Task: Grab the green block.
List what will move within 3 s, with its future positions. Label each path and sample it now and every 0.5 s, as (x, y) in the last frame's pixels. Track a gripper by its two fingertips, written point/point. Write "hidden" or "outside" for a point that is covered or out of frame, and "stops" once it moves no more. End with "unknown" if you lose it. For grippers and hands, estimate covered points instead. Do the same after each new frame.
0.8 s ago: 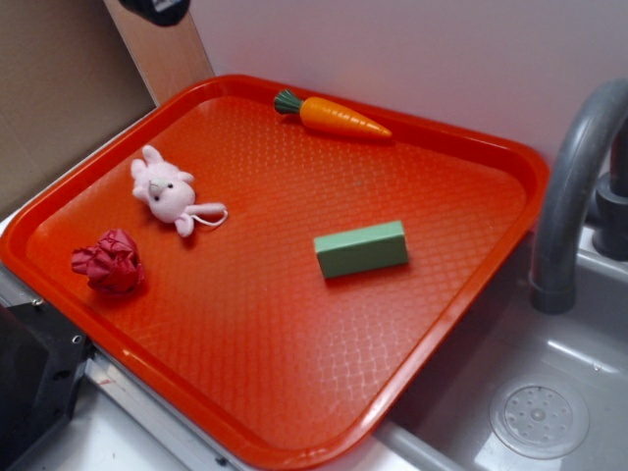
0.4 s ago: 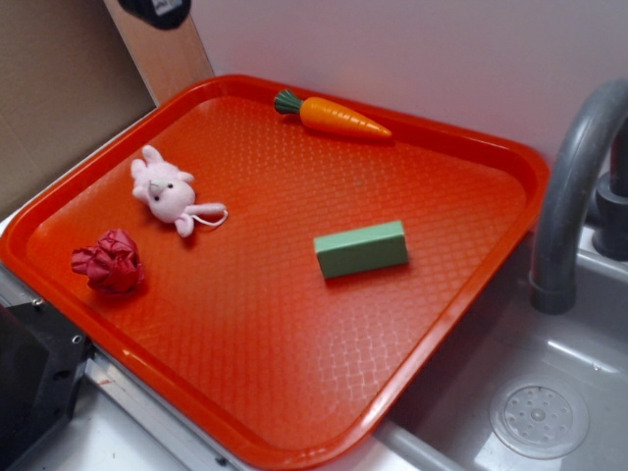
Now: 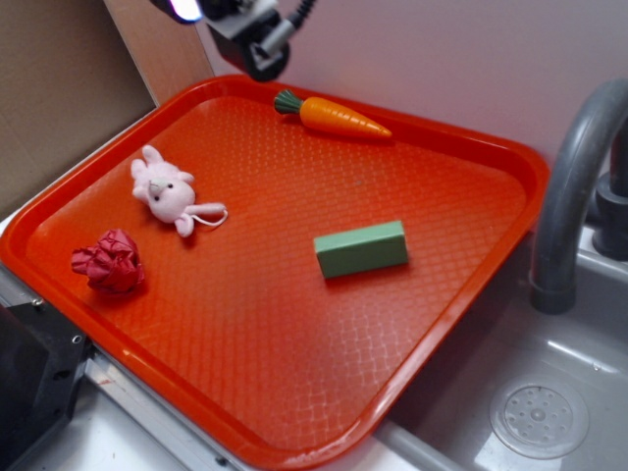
green block: (361, 249) (361, 249) (361, 249) (361, 249) (361, 249) (318, 173) (222, 45)
black robot gripper: (261, 73)/(186, 0) (324, 171)/(247, 82) (372, 240)/(299, 140) (376, 276)/(323, 184) (377, 290)/(343, 220) (333, 211)/(296, 144) (246, 73)/(204, 16)

